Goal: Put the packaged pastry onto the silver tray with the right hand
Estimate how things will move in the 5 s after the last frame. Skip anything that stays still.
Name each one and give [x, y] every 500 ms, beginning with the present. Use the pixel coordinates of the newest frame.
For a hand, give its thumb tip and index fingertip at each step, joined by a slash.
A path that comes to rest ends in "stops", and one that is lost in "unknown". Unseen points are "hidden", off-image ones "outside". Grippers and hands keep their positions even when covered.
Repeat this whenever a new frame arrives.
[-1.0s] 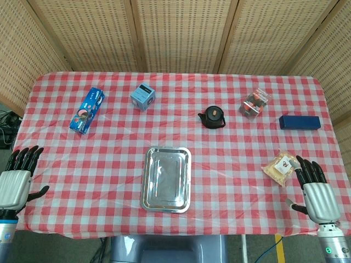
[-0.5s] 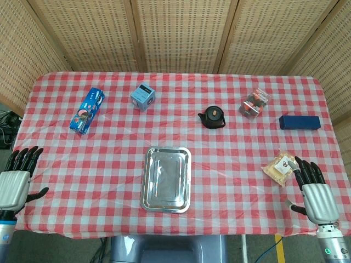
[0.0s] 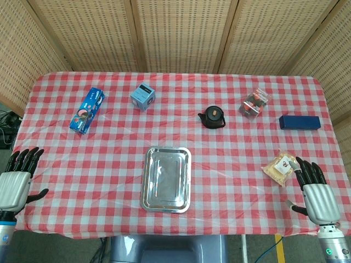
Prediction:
packaged yellow pastry: [280, 168] [280, 168] [280, 168] [280, 168] [280, 169] [280, 171] [275, 172] [266, 164] [244, 156] [207, 159] [181, 166]
left hand: [48, 190]/[43, 150] [46, 190]/[41, 149] [46, 190]/[40, 149] [47, 190]/[43, 149] [47, 190]/[43, 149] [48, 190]/[43, 149] [48, 189]/[43, 149] [47, 189]/[41, 148] [44, 188]/[38, 148] [41, 188]/[34, 147] [38, 188]/[31, 148]
right hand: [287, 202]/[290, 162] [290, 199]/[292, 158] [294, 189]/[296, 151] [292, 184]/[293, 148] [285, 183]/[284, 147] [281, 180]/[279, 156] [276, 178]/[276, 160] [266, 171]/[267, 153] [246, 165]/[245, 146] [210, 166]/[208, 148] [185, 173]/[181, 155]

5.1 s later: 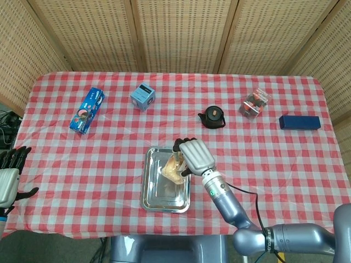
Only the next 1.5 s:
packaged yellow pastry: [176, 167] [169, 174] [167, 180] [167, 180]
right hand: [180, 174]/[177, 157] [177, 177]/[169, 155] [187, 173]/[176, 143] [197, 168]/[190, 136]

